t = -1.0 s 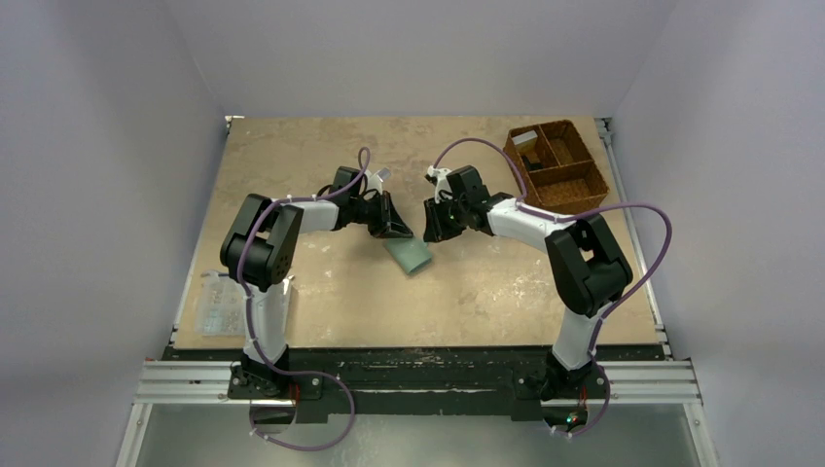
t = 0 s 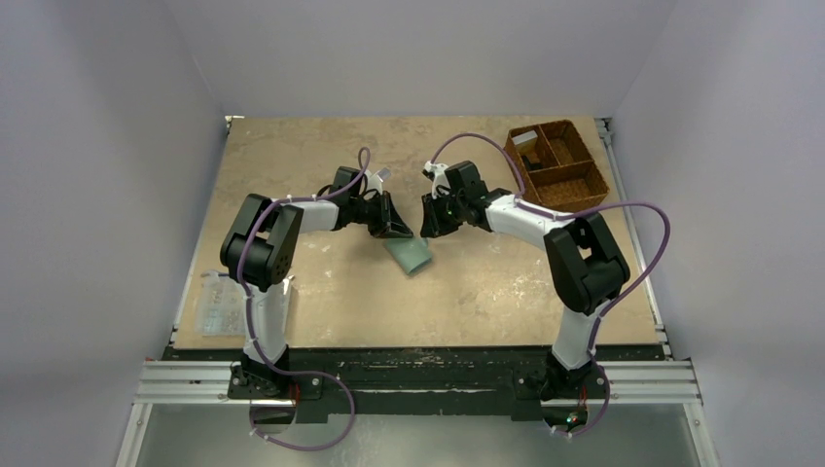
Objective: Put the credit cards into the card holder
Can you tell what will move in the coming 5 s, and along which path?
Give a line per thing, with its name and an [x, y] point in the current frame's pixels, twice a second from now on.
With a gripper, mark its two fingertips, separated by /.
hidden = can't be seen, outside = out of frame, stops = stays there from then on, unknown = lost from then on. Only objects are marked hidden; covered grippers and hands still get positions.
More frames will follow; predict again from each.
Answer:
robot's right gripper: [422, 234]/[426, 232] [422, 236]/[427, 234] [420, 236]/[424, 235] [419, 237]/[423, 235] [417, 235]/[422, 234] [419, 235]/[420, 234] [419, 238]/[419, 238] [414, 240]/[414, 240] [413, 240]/[413, 241] [411, 242]/[411, 242] [406, 243]/[406, 243]

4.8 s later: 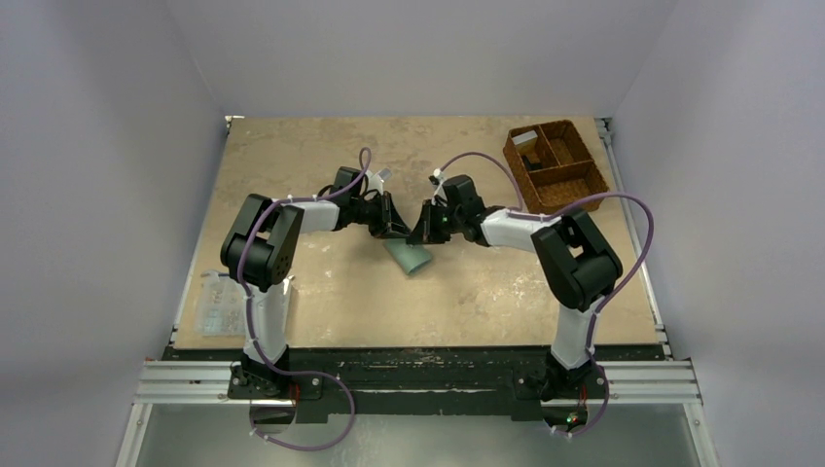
green card holder: [409, 255] [406, 257] [406, 257] [405, 257] [410, 260] [415, 261] [418, 261] [424, 235] [434, 188] [441, 156] [441, 156]
robot's left gripper: [412, 237]/[413, 237] [412, 239]/[414, 238] [412, 239]/[413, 238] [412, 239]/[414, 238] [399, 237]/[408, 235] [387, 238]/[406, 233] [403, 278]/[417, 256] [415, 257]/[417, 247] [439, 187]/[440, 183] [420, 174]/[424, 159] [382, 115]/[399, 104]
robot's right gripper: [408, 243]/[408, 243] [406, 246]/[406, 246] [405, 245]/[405, 245] [403, 250]/[403, 250] [400, 257]/[420, 250] [440, 252]/[467, 252] [462, 250]/[493, 249] [470, 250]/[502, 248] [474, 230]/[508, 228] [485, 224]/[521, 223] [544, 174]/[590, 177]

